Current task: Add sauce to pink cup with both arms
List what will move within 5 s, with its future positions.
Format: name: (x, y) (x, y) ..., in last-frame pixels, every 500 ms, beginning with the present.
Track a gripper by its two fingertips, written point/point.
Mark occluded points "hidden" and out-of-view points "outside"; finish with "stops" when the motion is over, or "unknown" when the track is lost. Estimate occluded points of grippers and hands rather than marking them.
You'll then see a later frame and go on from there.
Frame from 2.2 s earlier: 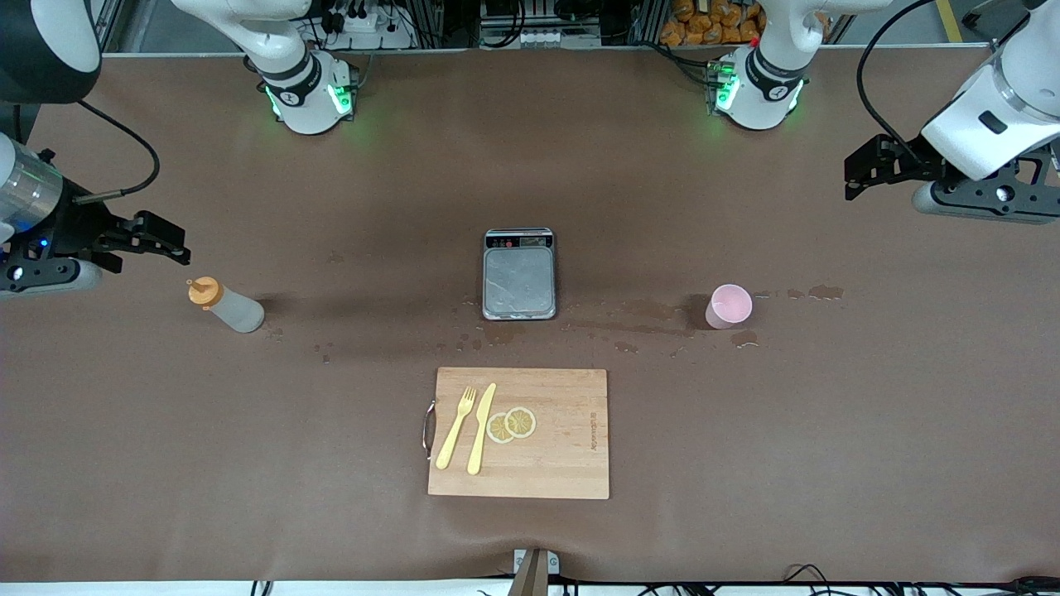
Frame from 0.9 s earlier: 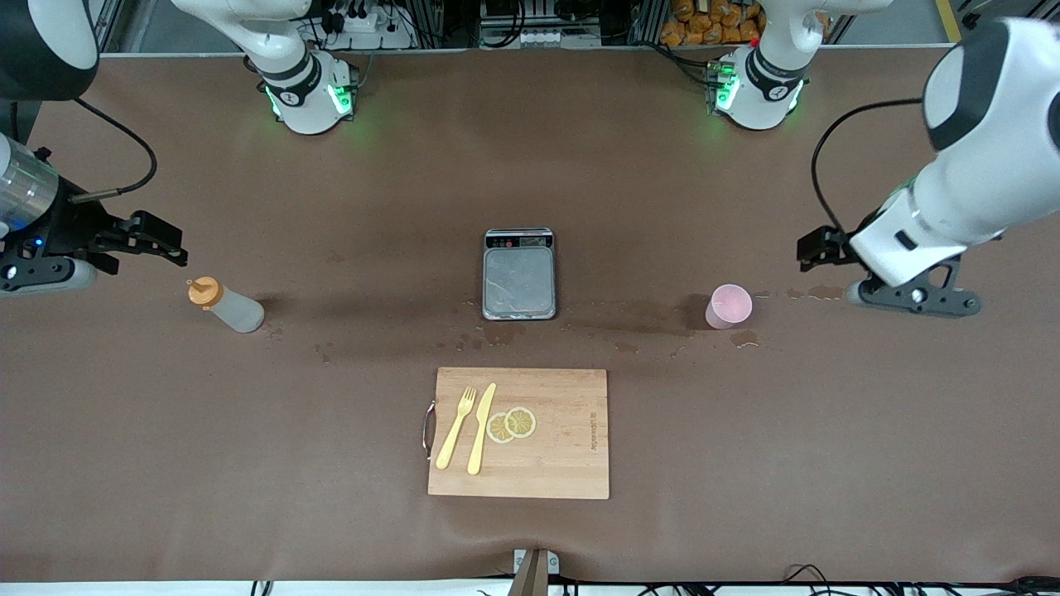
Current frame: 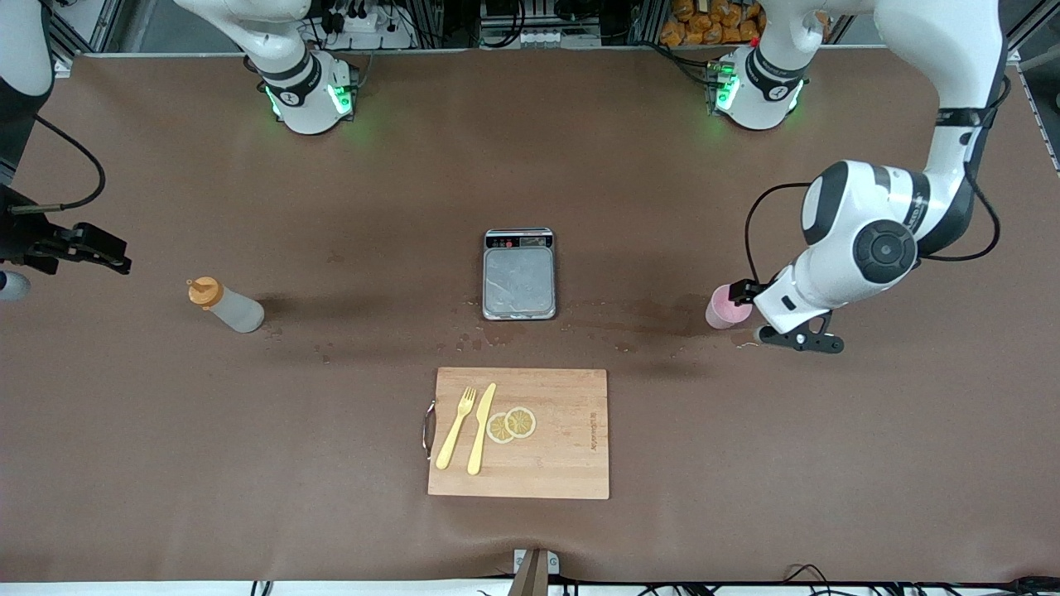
pink cup: (729, 306) (729, 306) (729, 306) (726, 303) (722, 309) (695, 309) (664, 306) (594, 289) (542, 276) hidden hidden
robot's left gripper: (738, 301)/(786, 308) (726, 305)/(772, 312) (723, 302)/(762, 308) (735, 303)/(742, 304) (736, 313)/(738, 313) (715, 318)/(717, 318) (680, 308)/(682, 308) (612, 283)/(614, 282) (546, 272)/(548, 272) (530, 263)/(532, 262) (527, 269)/(529, 269)
robot's right gripper: (59, 269)/(126, 268) (42, 329)/(104, 333) (54, 313)/(89, 330) (103, 287)/(118, 321) (138, 288)/(142, 326) (167, 287)/(163, 326) (185, 288)/(179, 331) (200, 284)/(197, 326) (205, 283)/(203, 325) (216, 287)/(215, 328) (227, 288)/(227, 329)

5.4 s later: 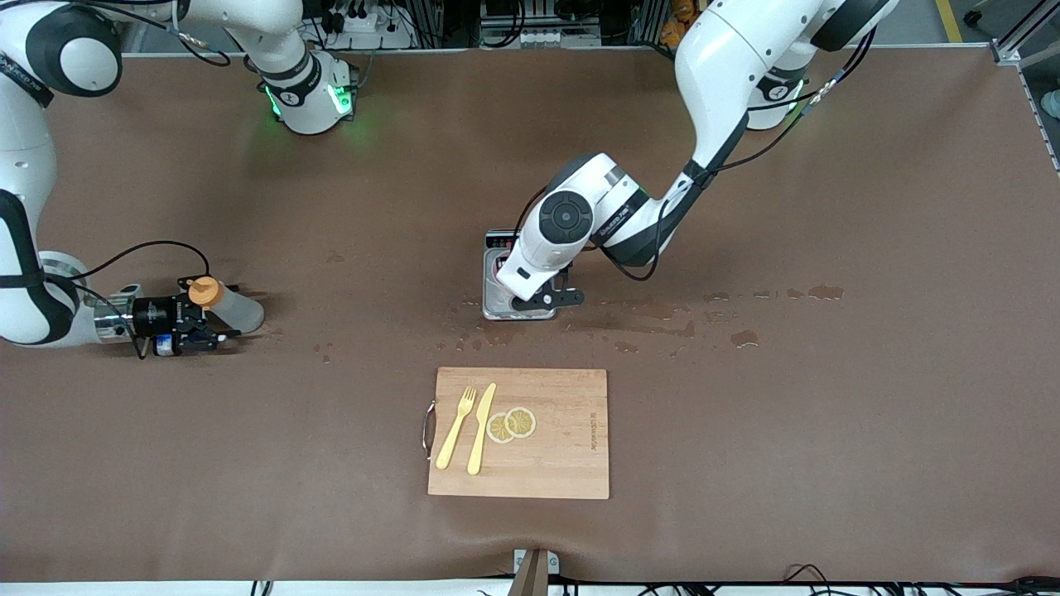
sauce bottle with orange cap: (229, 306) (229, 307) (225, 311) (220, 319) (232, 316) (260, 306) (306, 301) (346, 290) (388, 279) (413, 274) (416, 273)
robot's left gripper: (519, 272)/(534, 270) (501, 277)/(546, 273) (523, 283)/(571, 277) (614, 306)/(668, 299) (678, 301)/(735, 297) (750, 273)/(811, 276) (836, 230)/(902, 237) (857, 204)/(928, 210) (858, 203)/(929, 208) (861, 205)/(932, 210) (866, 211)/(936, 215)
robot's right gripper: (237, 289)/(238, 330) (242, 294)/(244, 324) (241, 299)/(243, 324) (237, 305)/(239, 332) (247, 300)/(253, 329) (265, 289)/(271, 321) (314, 280)/(319, 312) (341, 272)/(344, 303) (378, 259)/(378, 289) (396, 257)/(395, 284) (395, 247)/(393, 272)

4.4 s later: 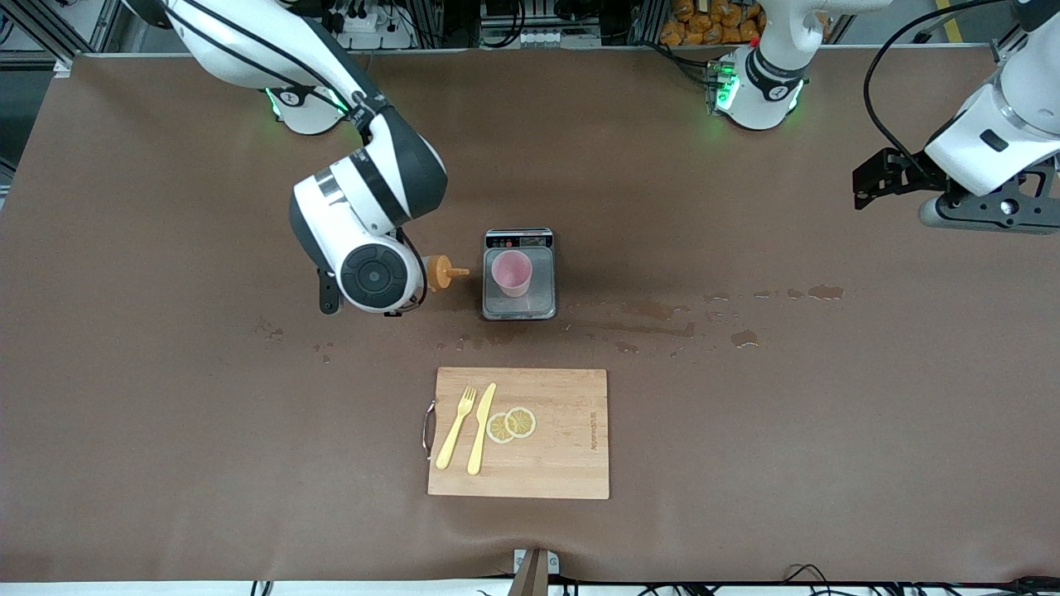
sauce bottle with orange cap: (412, 275) (416, 273) hidden hidden hidden (393, 275) (352, 278) (299, 289) (277, 293) (263, 298) (241, 303)
robot's right gripper: (396, 256)/(396, 284) (393, 251)/(392, 277) (389, 233)/(385, 259) (390, 232)/(387, 254) (392, 234)/(388, 257) (379, 250)/(376, 276) (333, 260)/(337, 290) (285, 275)/(293, 302) (262, 281)/(271, 308) (256, 284)/(265, 311) (238, 288)/(246, 315)

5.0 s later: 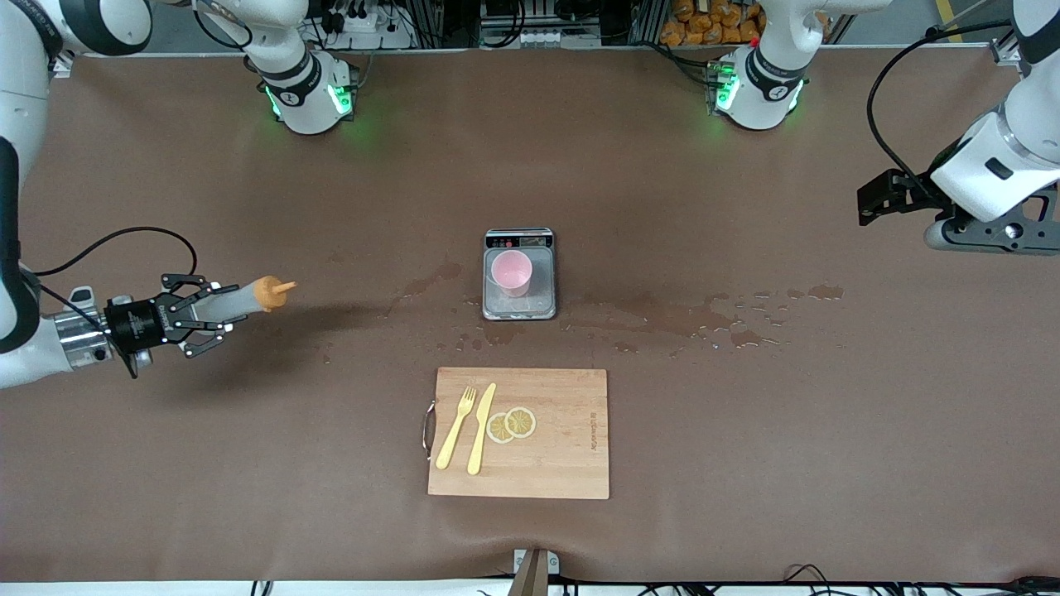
robot's right gripper: (239, 288)/(247, 315) (239, 288)/(247, 316) (240, 289)/(248, 315) (243, 292)/(250, 315) (244, 290)/(252, 320) (206, 288)/(218, 331) (154, 286)/(167, 330) (194, 279)/(228, 316) (185, 271)/(237, 297) (185, 264)/(247, 275) (171, 243)/(233, 242)

